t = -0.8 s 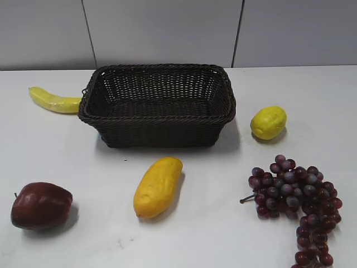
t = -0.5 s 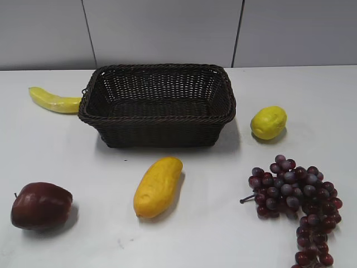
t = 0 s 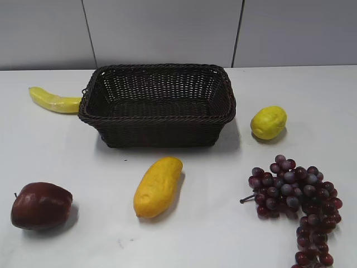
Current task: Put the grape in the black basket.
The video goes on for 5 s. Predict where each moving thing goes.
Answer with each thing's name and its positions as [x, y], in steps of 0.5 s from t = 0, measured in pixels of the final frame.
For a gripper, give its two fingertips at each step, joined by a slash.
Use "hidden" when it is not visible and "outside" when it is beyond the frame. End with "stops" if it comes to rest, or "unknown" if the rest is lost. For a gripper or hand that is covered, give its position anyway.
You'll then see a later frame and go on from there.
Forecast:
bunch of purple grapes: [301, 202] [301, 202] [301, 202] [301, 203] [302, 204] [302, 205] [305, 207] [313, 200] [319, 149] [291, 80] [242, 29]
robot's right gripper: outside outside [356, 132]/outside [305, 152]/[342, 145] [290, 167]/[324, 160] [280, 183]/[311, 175] [287, 184]/[303, 180] [302, 175]/[309, 173] [331, 125]/[336, 123] [327, 8]/[332, 7] outside

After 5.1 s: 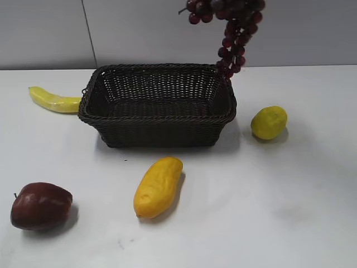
bunch of purple grapes: [230, 17] [195, 59] [185, 94] [185, 107] stops
robot's right gripper: outside [179, 25]/[182, 25] [177, 79]/[180, 79] [166, 77]/[191, 75] [190, 14]/[217, 12] [274, 11]/[305, 10] [348, 63]/outside outside outside outside outside

